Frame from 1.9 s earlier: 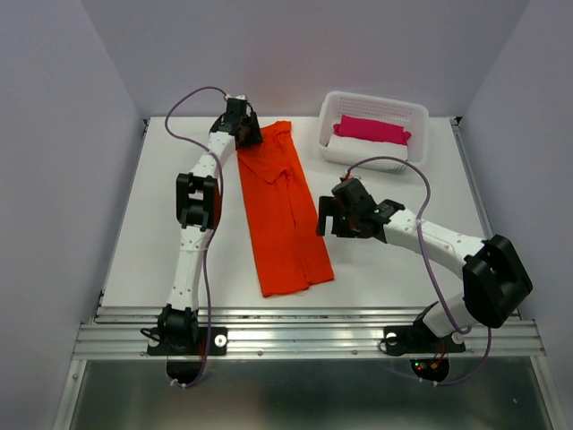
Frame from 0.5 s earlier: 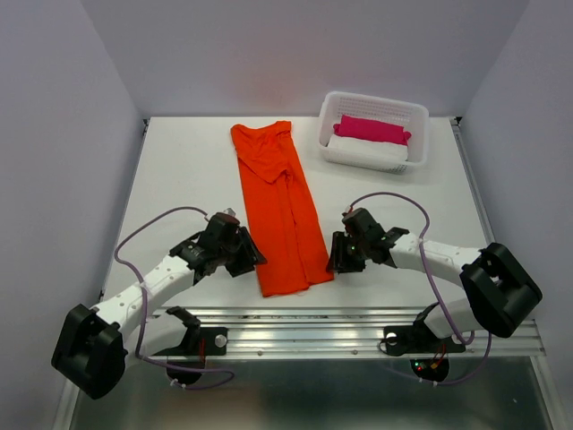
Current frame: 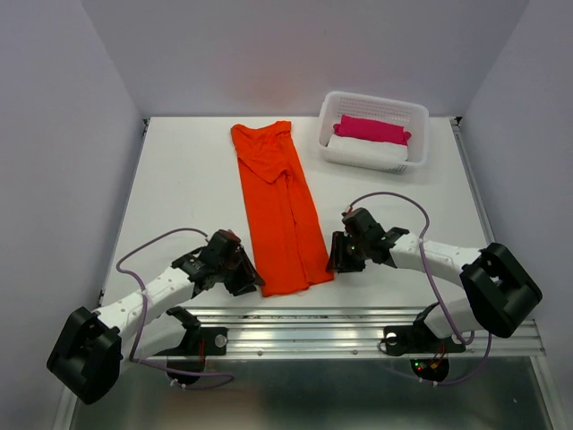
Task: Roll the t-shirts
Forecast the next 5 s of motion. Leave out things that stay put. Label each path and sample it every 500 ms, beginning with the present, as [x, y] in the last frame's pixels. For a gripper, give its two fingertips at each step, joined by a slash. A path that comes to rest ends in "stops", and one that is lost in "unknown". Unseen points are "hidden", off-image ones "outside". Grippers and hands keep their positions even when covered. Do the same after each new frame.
orange t-shirt: [281, 210] [281, 210] [281, 210] [281, 209] [280, 205] [279, 198] [278, 195] stops
robot's left gripper: [256, 287]/[264, 282] [259, 293]/[266, 289] [262, 293]/[267, 290] [264, 292]/[264, 292] [266, 277]/[266, 277] [265, 262]/[265, 262] [257, 254]/[257, 254] [254, 245]/[254, 245] [252, 238]/[252, 238] [236, 230]/[254, 220] [250, 230]/[258, 225]
robot's right gripper: [325, 270]/[335, 271] [325, 271]/[335, 272] [327, 275]/[335, 276] [330, 276]/[330, 276] [326, 258]/[326, 258] [322, 240]/[322, 240] [317, 234]/[317, 234] [316, 230]/[316, 230] [316, 228]/[316, 228] [308, 217]/[324, 220] [283, 244]/[287, 243]

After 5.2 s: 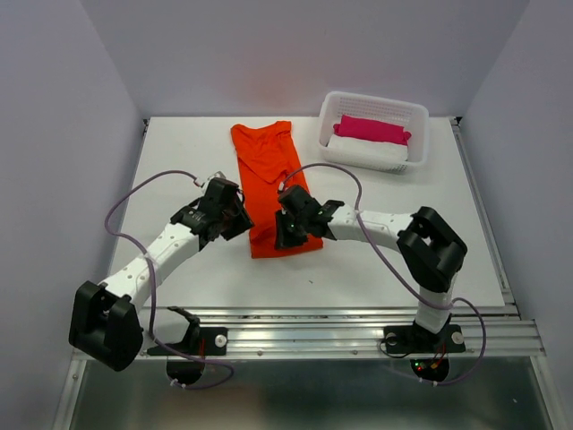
robot's left gripper: [243, 229]/[253, 224] [235, 238]/[246, 232] [239, 250]/[251, 243] [244, 250]/[255, 243] [240, 248]/[251, 240] [243, 251]/[252, 246] [246, 254]/[251, 252] [241, 255]/[251, 249] [248, 252]/[259, 245] [250, 258]/[256, 254] [255, 255]/[255, 255]
robot's right gripper: [275, 247]/[278, 247] [267, 232]/[270, 232] [270, 226]/[273, 225] [291, 221]/[294, 221] [280, 239]/[283, 239] [286, 234]/[289, 233] [307, 233]/[309, 233] [311, 236]/[316, 236] [322, 237]/[336, 240] [315, 244]/[324, 247] [319, 246]/[319, 246]

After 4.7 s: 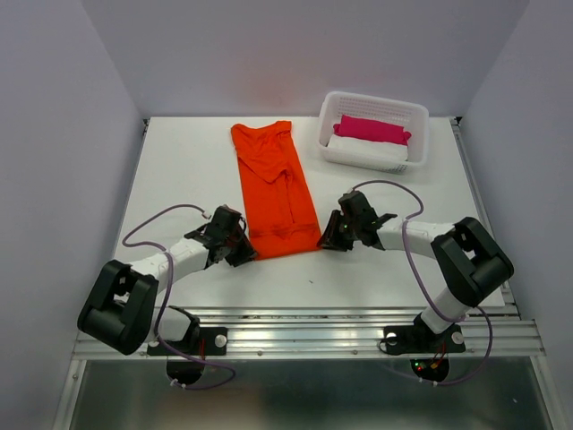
robot's left gripper: [251, 257]/[257, 254] [255, 255]/[255, 255] [255, 258]/[255, 258] [255, 253]/[255, 253] [255, 244]/[255, 244] [251, 235]/[251, 235] [251, 232]/[251, 232] [235, 225]/[247, 216] [241, 231]/[252, 224] [243, 232]/[253, 225] [254, 228]/[263, 221]
robot's right gripper: [317, 245]/[322, 247] [319, 246]/[319, 246] [324, 249]/[324, 249] [326, 245]/[326, 245] [322, 232]/[322, 232] [315, 221]/[315, 221] [312, 214]/[312, 214] [310, 208]/[319, 210] [292, 234]/[300, 234] [282, 229]/[289, 230] [286, 221]/[292, 222]

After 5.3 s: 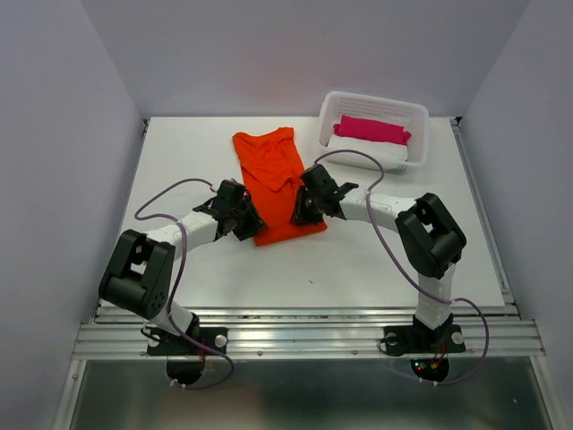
orange t-shirt: [278, 186] [279, 185] [280, 185] [282, 185] [283, 185] [283, 185] [285, 188] [286, 202] stops
robot's left gripper: [258, 232]/[266, 226] [262, 228]/[270, 223] [262, 228]/[270, 223] [262, 225]/[271, 221] [262, 224]/[270, 220] [279, 214]/[287, 210] [276, 228]/[284, 225] [258, 243]/[268, 240] [246, 254]/[261, 248] stops
robot's right gripper: [293, 220]/[299, 221] [306, 208]/[319, 210] [317, 213]/[317, 213] [324, 212]/[324, 212] [323, 214]/[329, 215] [320, 207]/[323, 207] [319, 217]/[321, 217] [316, 243]/[319, 243] [319, 243]/[329, 244] [284, 250]/[291, 250] [292, 246]/[299, 246]

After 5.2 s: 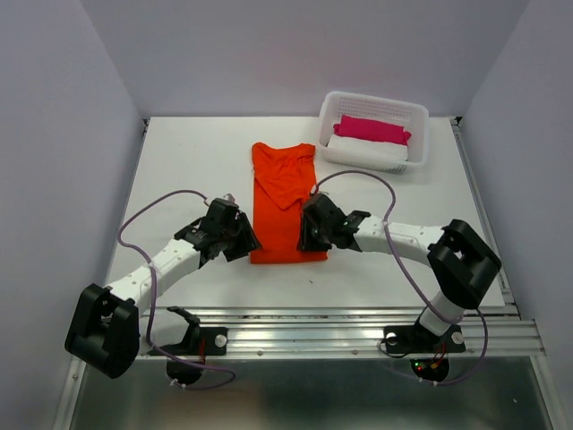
robot's left gripper: [248, 252]/[261, 246] [248, 252]/[261, 247] [250, 264]/[261, 259] [255, 265]/[259, 263] [257, 261]/[257, 261] [257, 247]/[257, 247] [255, 252]/[255, 252] [255, 252]/[255, 252] [255, 244]/[255, 244] [249, 260]/[256, 256] [256, 234]/[258, 233]
robot's right gripper: [298, 247]/[305, 247] [307, 245]/[316, 246] [326, 255]/[338, 258] [325, 256]/[332, 258] [326, 254]/[326, 254] [326, 248]/[326, 248] [319, 255]/[326, 257] [325, 255]/[325, 255] [326, 243]/[326, 243] [325, 248]/[333, 251] [319, 234]/[321, 235]

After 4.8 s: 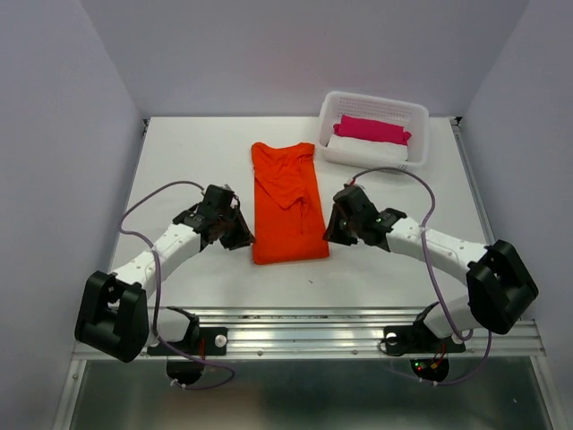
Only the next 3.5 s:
robot's left gripper: [250, 242]/[254, 240] [258, 246]/[260, 245] [252, 232]/[257, 230] [243, 251]/[253, 246] [248, 267]/[262, 255] [252, 268]/[262, 257] [258, 262]/[258, 261] [258, 257]/[258, 257]
robot's right gripper: [325, 236]/[329, 237] [322, 247]/[323, 247] [325, 236]/[328, 236] [322, 250]/[338, 254] [323, 256]/[335, 265] [325, 255]/[332, 262] [329, 256]/[330, 256] [331, 253]/[331, 253]

